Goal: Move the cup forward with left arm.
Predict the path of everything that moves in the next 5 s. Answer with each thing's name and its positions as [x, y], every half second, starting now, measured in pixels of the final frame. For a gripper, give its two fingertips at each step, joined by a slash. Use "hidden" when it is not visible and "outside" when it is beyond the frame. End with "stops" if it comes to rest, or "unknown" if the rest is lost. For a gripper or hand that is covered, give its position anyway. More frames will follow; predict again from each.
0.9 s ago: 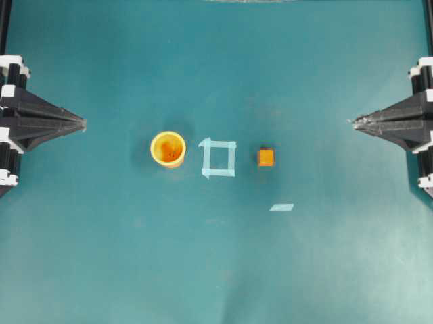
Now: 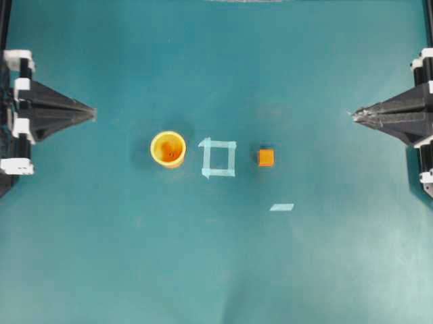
orange plastic cup: [168, 149] [168, 149] [168, 149] [168, 149] [168, 149] [170, 148] [176, 151] [181, 155] [185, 156] [187, 158] [181, 188]
robot's left gripper: [96, 109]/[96, 115] [117, 100]/[118, 146] [135, 113]/[136, 154] [145, 124]/[146, 162] [158, 140]/[158, 176] [168, 130]/[169, 167] [179, 138]/[179, 177] [192, 139]/[192, 179] [195, 141]/[195, 176] [195, 144]/[195, 178] [190, 171]/[186, 206]
robot's right gripper: [365, 124]/[364, 105] [366, 122]/[364, 103] [366, 121]/[365, 102] [365, 121]/[364, 102] [365, 119]/[364, 100] [366, 119]/[365, 101] [371, 118]/[371, 99] stops

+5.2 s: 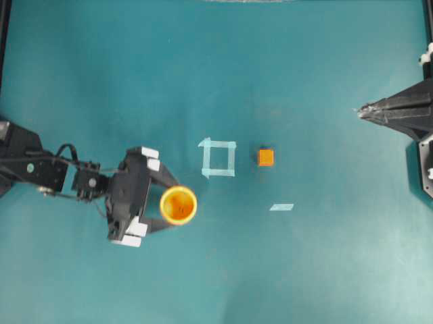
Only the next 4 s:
orange plastic cup: [178, 205] [171, 262] [164, 305] [161, 320] stops
robot's left gripper: [189, 193]/[182, 228] [184, 251]/[169, 286] [182, 297]/outside [178, 308]/outside stops

